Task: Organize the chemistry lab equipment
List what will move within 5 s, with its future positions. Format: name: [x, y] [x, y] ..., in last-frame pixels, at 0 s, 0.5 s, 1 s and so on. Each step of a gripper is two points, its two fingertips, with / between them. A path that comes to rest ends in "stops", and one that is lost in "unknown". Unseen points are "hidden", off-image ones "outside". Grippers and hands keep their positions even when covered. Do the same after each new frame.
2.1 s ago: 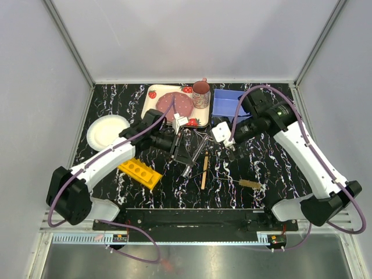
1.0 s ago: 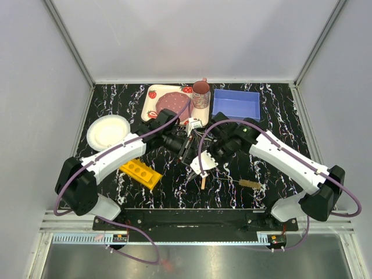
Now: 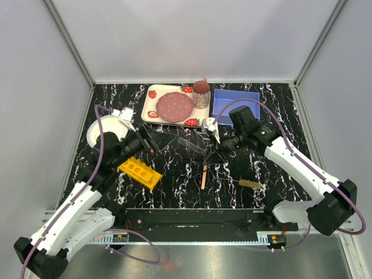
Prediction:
clear glass test tube: [192, 146] [194, 143] [194, 145] [194, 145] [185, 149] [148, 152] hidden hidden hidden hidden hidden
robot's left gripper: [165, 135]/[175, 135] [181, 135]/[187, 133] [186, 130]/[192, 129] [187, 133]/[189, 133] [180, 137]/[183, 136] [135, 140]/[138, 140] [117, 141]/[121, 140] [119, 141]/[123, 141] [121, 145]/[124, 144] [123, 148]/[127, 148] [127, 152]/[130, 151]
robot's right gripper: [204, 163]/[204, 160] [197, 159]/[197, 157] [197, 161]/[197, 159] [197, 161]/[196, 159] [199, 168]/[198, 154] [216, 161]/[220, 144] [225, 161]/[230, 145] stops

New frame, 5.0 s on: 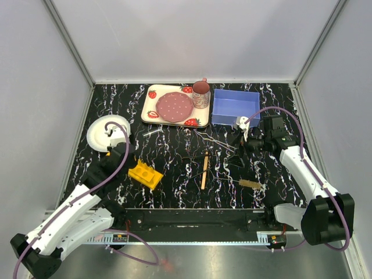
clear glass test tube: [152, 133] [152, 133] [152, 133] [152, 133] [152, 133] [152, 133] [152, 133] [154, 134] [168, 142] [182, 151] [196, 161]
robot's left gripper: [127, 152]/[130, 152] [126, 154]/[130, 153] [122, 152]/[132, 150] [121, 135]/[142, 135] [137, 123]/[156, 126] [141, 125]/[155, 129] [146, 133]/[157, 136] [150, 136]/[154, 137] [159, 146]/[161, 146] [171, 146]/[173, 146] [198, 165]/[200, 164]
robot's right gripper: [225, 161]/[230, 145] [226, 161]/[230, 145] [226, 161]/[230, 145] [226, 161]/[230, 146] [226, 162]/[230, 147] [226, 163]/[230, 148] [226, 164]/[230, 148] [226, 164]/[230, 148] [226, 164]/[229, 148] [229, 155]/[226, 134] [217, 168]/[204, 148]

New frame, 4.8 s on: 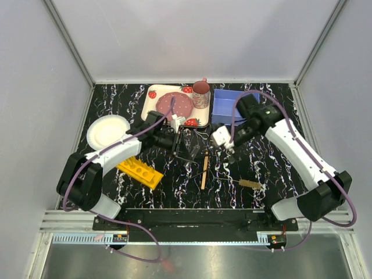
clear glass test tube: [192, 156] [200, 167] [202, 170] [202, 172] [197, 157] [195, 149] [195, 149] [187, 150] [159, 156] hidden hidden
robot's left gripper: [191, 160]/[193, 160] [204, 169]/[205, 169] [205, 172]/[206, 172] [196, 163]/[204, 164] [177, 145]/[186, 145] [189, 141]/[194, 139] [193, 140]/[195, 139] [191, 142]/[193, 141] [153, 146]/[156, 146] [131, 155]/[135, 154] [132, 158]/[136, 157]
robot's right gripper: [218, 162]/[208, 141] [217, 172]/[205, 156] [212, 168]/[209, 164] [211, 172]/[209, 168] [204, 163]/[204, 159] [199, 159]/[199, 156] [198, 159]/[198, 156] [198, 163]/[198, 154] [215, 159]/[219, 143] [224, 163]/[229, 147] [225, 162]/[230, 147]

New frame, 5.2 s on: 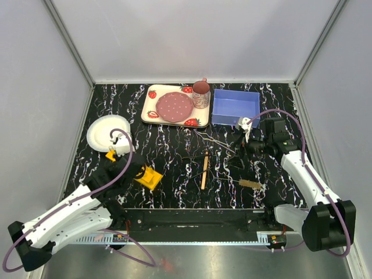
robot's left gripper: [133, 159]/[137, 159] [135, 161]/[138, 160] [135, 162]/[139, 162] [135, 163]/[140, 162] [137, 164]/[141, 163] [137, 166]/[142, 165] [137, 164]/[143, 164] [138, 162]/[144, 161] [133, 155]/[145, 154] [145, 135]/[164, 133] [164, 142]/[180, 143]

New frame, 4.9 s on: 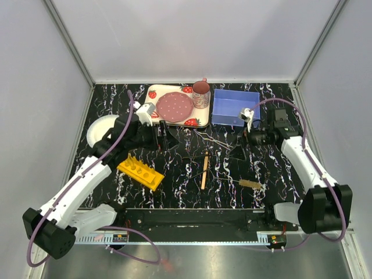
black wire tripod stand: [201, 164] [201, 164] [200, 164] [203, 151] [232, 102] [239, 105] [241, 105] [239, 107] stops
robot's left gripper: [163, 141]/[179, 142] [162, 148]/[177, 148] [160, 150]/[174, 149] [158, 149]/[173, 149] [158, 151]/[172, 150] [165, 156]/[177, 156] [168, 159]/[180, 157] [183, 165]/[199, 166] [195, 168]/[208, 169] [198, 165]/[207, 166] [201, 166]/[203, 167]
robot's right gripper: [226, 155]/[232, 143] [207, 163]/[218, 156] [210, 161]/[213, 160] [213, 149]/[213, 149] [244, 101]/[244, 101] [250, 107]/[250, 107] [252, 107]/[253, 108] [248, 107]/[259, 109] [248, 126]/[264, 120] [243, 136]/[256, 128] [242, 138]/[254, 129]

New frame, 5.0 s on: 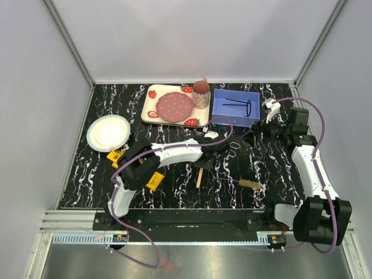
wooden test tube clamp: [201, 169] [198, 167] [203, 155] [202, 148] [197, 144] [193, 147] [196, 144] [201, 142] [223, 114] [232, 108] [234, 114]
robot's left gripper: [201, 166]/[203, 167] [198, 161]/[200, 161] [203, 151]/[204, 151] [201, 144]/[202, 143] [194, 141]/[195, 140] [191, 144]/[192, 143] [189, 145]/[194, 140] [170, 145]/[184, 140] [162, 149]/[178, 149] [165, 154]/[181, 155] [164, 155]/[180, 156]
robot's right gripper: [242, 137]/[254, 129] [237, 143]/[246, 133] [229, 151]/[233, 143] [209, 159]/[216, 149] [201, 159]/[210, 150] [197, 159]/[206, 151] [198, 156]/[198, 156] [206, 153]/[206, 153] [234, 121]/[234, 121] [244, 111]/[244, 110] [242, 119]/[250, 103]

